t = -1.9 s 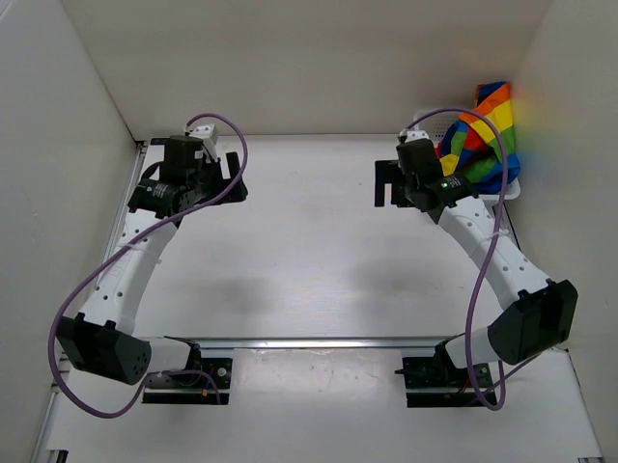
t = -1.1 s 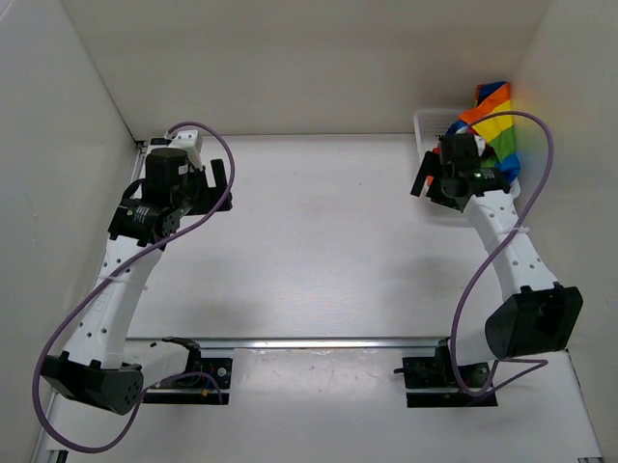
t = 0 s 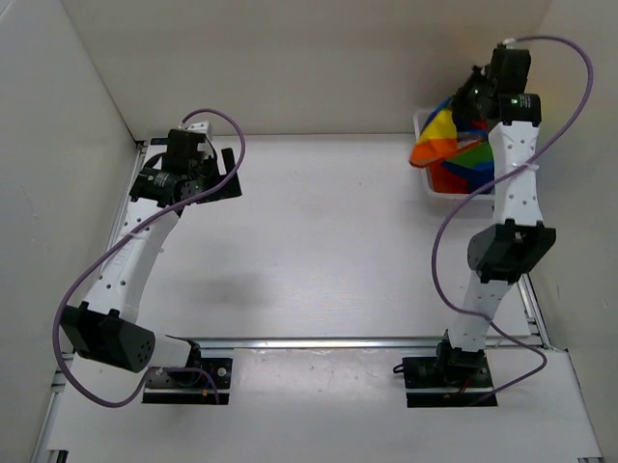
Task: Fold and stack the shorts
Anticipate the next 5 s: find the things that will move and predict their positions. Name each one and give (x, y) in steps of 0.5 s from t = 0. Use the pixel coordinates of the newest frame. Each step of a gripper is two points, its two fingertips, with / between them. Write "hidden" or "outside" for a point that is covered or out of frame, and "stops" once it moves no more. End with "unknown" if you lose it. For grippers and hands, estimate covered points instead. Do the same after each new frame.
rainbow striped shorts: (458, 147) (351, 195) (332, 249) (329, 251) (290, 210) (268, 195) (292, 259) (295, 265) (293, 264) (283, 263) (263, 246)
robot's left gripper: (206, 195)/(239, 189) (181, 189)/(212, 175) (213, 215)/(242, 204) (271, 243)/(287, 241) (258, 163)/(258, 163) (299, 168)/(299, 168) (267, 230)/(292, 227) (333, 274)/(365, 274) (334, 256)/(334, 256) (276, 265)/(276, 265) (255, 231)/(255, 231)
robot's right gripper: (446, 106)/(446, 106) (327, 145)/(349, 142) (372, 216)/(377, 216) (327, 255)/(356, 256) (338, 189)/(338, 189) (381, 190)/(407, 197) (381, 225)/(411, 235) (379, 259)/(407, 272) (383, 256)/(410, 271) (328, 260)/(355, 264) (304, 231)/(304, 231)

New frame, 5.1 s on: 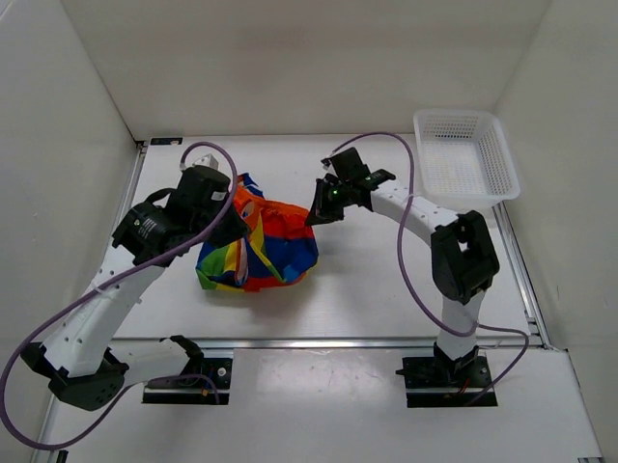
rainbow striped shorts: (258, 240) (295, 197) (293, 132) (311, 241) (311, 241) (311, 240) (307, 205) (316, 231) (324, 237) (325, 225) (316, 174)
robot's left gripper: (249, 229)/(249, 229) (239, 141)/(239, 141) (190, 122)/(190, 122) (195, 262)/(218, 243) (210, 311)/(231, 289) (225, 304)/(231, 296) (216, 193)/(216, 193) (244, 247)/(260, 238) (232, 317)/(256, 298) (243, 315)/(243, 315) (212, 135)/(212, 135)
robot's right gripper: (307, 223)/(307, 223) (359, 146)/(359, 146) (389, 148)/(389, 148) (369, 276)/(397, 284) (371, 291)/(390, 309) (371, 289)/(372, 290) (370, 163)/(370, 163) (396, 264)/(396, 264) (404, 263)/(404, 263) (403, 266)/(403, 266) (393, 147)/(393, 147)

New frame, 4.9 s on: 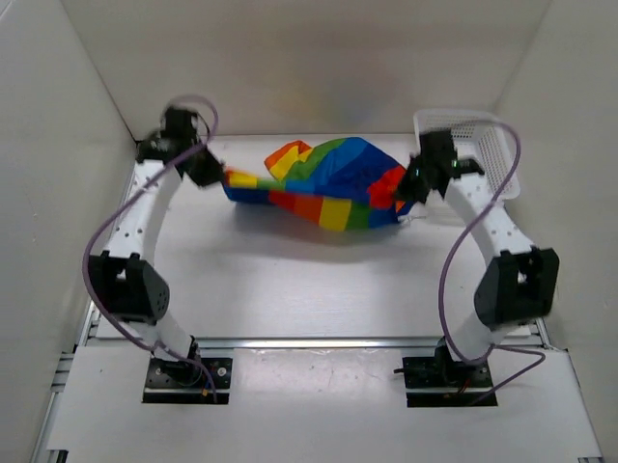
rainbow striped shorts: (323, 184) (285, 130) (280, 199) (282, 223) (287, 206) (275, 185) (274, 217) (277, 238) (284, 220) (292, 228) (307, 251)
robot's left gripper: (224, 179)/(224, 179) (159, 114)/(159, 114) (108, 129)/(108, 129) (165, 109)/(165, 109) (197, 134)/(197, 134) (134, 99)/(134, 99) (73, 155)/(73, 155) (163, 109)/(163, 109) (194, 132)/(194, 132) (210, 191)/(210, 191) (236, 284)/(236, 284)
robot's right gripper: (394, 197)/(394, 197) (398, 132)/(398, 132) (423, 168)/(423, 168) (377, 160)/(377, 160) (361, 164)/(361, 164) (408, 131)/(408, 131) (452, 167)/(452, 167) (378, 158)/(378, 158) (350, 165)/(350, 165) (372, 173)/(372, 173) (399, 244)/(400, 244)

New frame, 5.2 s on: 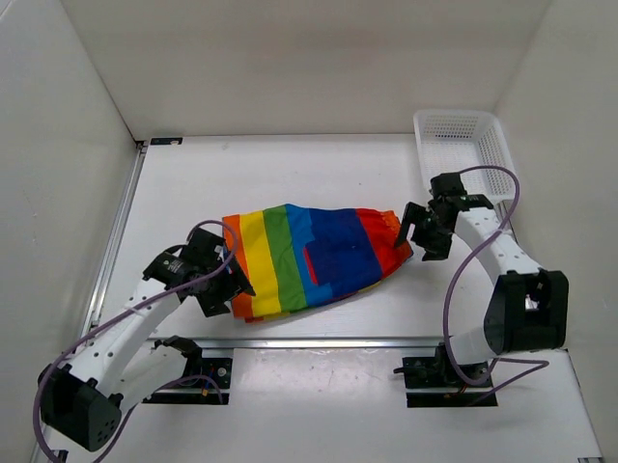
rainbow striped shorts: (312, 259) (309, 262) (300, 263) (299, 263) (303, 261) (322, 254) (306, 251) (296, 255) (296, 254) (296, 253) (290, 246)
robot's left gripper: (229, 309)/(253, 293) (233, 279)/(257, 265) (223, 251)/(244, 240) (208, 252)/(227, 241) (212, 257)/(229, 247) (231, 264)/(237, 261) (251, 266)/(251, 266) (251, 266)/(251, 266) (217, 251)/(235, 240) (245, 237)/(274, 230) (262, 241)/(262, 240)
robot's right gripper: (395, 246)/(422, 258) (391, 235)/(419, 248) (370, 256)/(394, 266) (379, 248)/(409, 259) (385, 255)/(385, 255) (411, 232)/(412, 232) (353, 224)/(354, 224) (285, 251)/(286, 250) (279, 244)/(305, 230) (337, 237)/(366, 236) (348, 233)/(377, 234)

